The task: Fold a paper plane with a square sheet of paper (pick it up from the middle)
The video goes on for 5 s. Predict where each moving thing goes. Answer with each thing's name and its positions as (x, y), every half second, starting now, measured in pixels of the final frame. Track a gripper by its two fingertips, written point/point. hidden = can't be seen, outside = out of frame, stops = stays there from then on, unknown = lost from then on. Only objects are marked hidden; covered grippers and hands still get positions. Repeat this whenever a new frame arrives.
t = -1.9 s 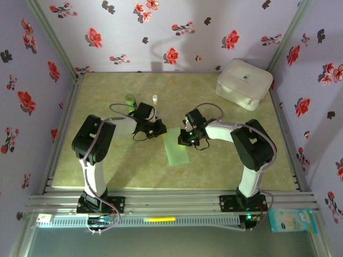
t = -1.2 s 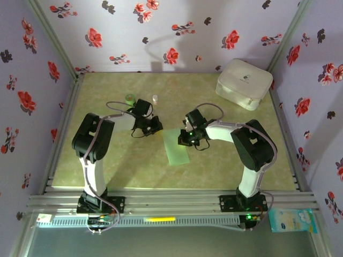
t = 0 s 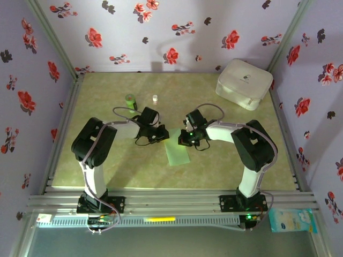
robot's left gripper: (168, 138)/(169, 138) (165, 134)/(166, 134) (163, 130)/(164, 129) (167, 129)/(169, 128) (173, 150)/(173, 150) (170, 151)/(170, 151) (170, 128)/(170, 128) (168, 132)/(169, 132) stops
robot's right gripper: (180, 144)/(180, 144) (181, 144)/(181, 144) (181, 144)/(181, 144) (181, 144)/(181, 144) (181, 144)/(181, 144) (180, 144)/(180, 144) (181, 144)/(181, 144) (180, 144)/(181, 144) (184, 140)/(192, 143) (190, 146)/(199, 150) (188, 150)/(195, 155)

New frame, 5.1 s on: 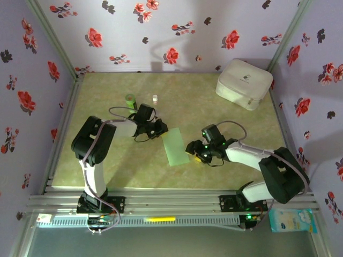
robot's left gripper: (167, 131)/(168, 131) (167, 133)/(168, 132) (167, 133)/(168, 132) (169, 132)/(170, 131) (169, 131)/(172, 129) (166, 125)/(171, 123) (175, 141)/(181, 145) (180, 150)/(185, 159) (181, 147)/(185, 154) (183, 151)/(183, 151) (181, 146)/(181, 146)
robot's right gripper: (187, 151)/(195, 156) (184, 153)/(191, 158) (182, 147)/(188, 152) (181, 144)/(185, 149) (182, 145)/(183, 146) (184, 143)/(184, 143) (184, 141)/(184, 141) (183, 140)/(184, 141) (183, 140)/(184, 141) (183, 140)/(184, 141) (194, 135)/(198, 139)

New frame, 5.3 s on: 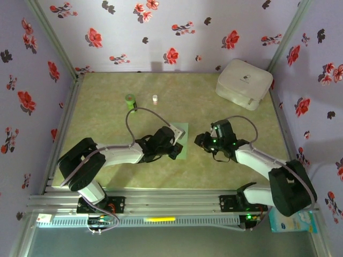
robot's left gripper: (181, 146)/(181, 146) (182, 146)/(182, 146) (182, 145)/(182, 145) (182, 144)/(182, 144) (179, 142)/(179, 142) (180, 143)/(180, 143) (180, 143)/(180, 143) (177, 141)/(177, 141) (175, 141)/(175, 141) stops
robot's right gripper: (195, 141)/(198, 143) (192, 148)/(193, 149) (190, 151)/(190, 151) (184, 152)/(184, 152) stops

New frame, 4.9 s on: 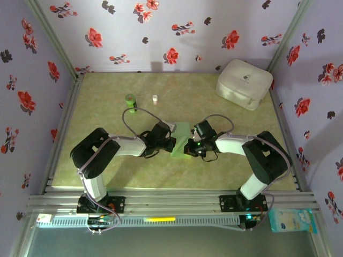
robot's right gripper: (185, 153)/(185, 153) (186, 153)/(186, 153) (186, 153)/(186, 153) (186, 153)/(186, 153) (185, 142)/(185, 142) (181, 141)/(182, 141) (182, 144)/(182, 144) (186, 137)/(186, 137) (189, 139)/(189, 139) (185, 139)/(185, 139) (192, 138)/(192, 138)

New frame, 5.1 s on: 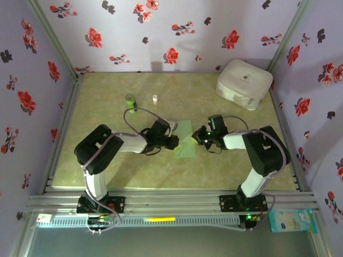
robot's left gripper: (178, 141)/(178, 141) (178, 141)/(178, 141) (178, 141)/(178, 141) (172, 139)/(178, 139) (186, 144)/(186, 144) (186, 151)/(186, 151) (183, 154)/(183, 154) (177, 159)/(178, 159) (183, 145)/(183, 145) (181, 150)/(181, 150) (181, 150)/(181, 150)
robot's right gripper: (193, 137)/(193, 137) (188, 133)/(188, 133) (186, 141)/(186, 141) (186, 141)/(186, 141) (187, 141)/(187, 141) (187, 141)/(187, 141) (187, 141)/(187, 141) (187, 142)/(187, 142) (187, 142)/(187, 142) (188, 140)/(188, 140) (183, 145)/(183, 145)

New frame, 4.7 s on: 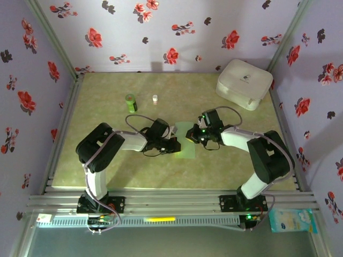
robot's left gripper: (181, 150)/(181, 150) (181, 150)/(181, 150) (181, 150)/(181, 150) (181, 150)/(181, 150) (185, 143)/(185, 143) (186, 148)/(186, 148) (179, 155)/(179, 155) (175, 153)/(175, 153) (183, 138)/(183, 138) (181, 143)/(181, 143) (180, 145)/(180, 145)
robot's right gripper: (186, 137)/(186, 137) (186, 144)/(186, 144) (194, 136)/(194, 136) (189, 142)/(189, 142) (189, 142)/(189, 142) (189, 142)/(189, 142) (189, 142)/(189, 142) (189, 142)/(189, 142) (189, 142)/(189, 142) (189, 142)/(189, 142) (191, 141)/(195, 144)

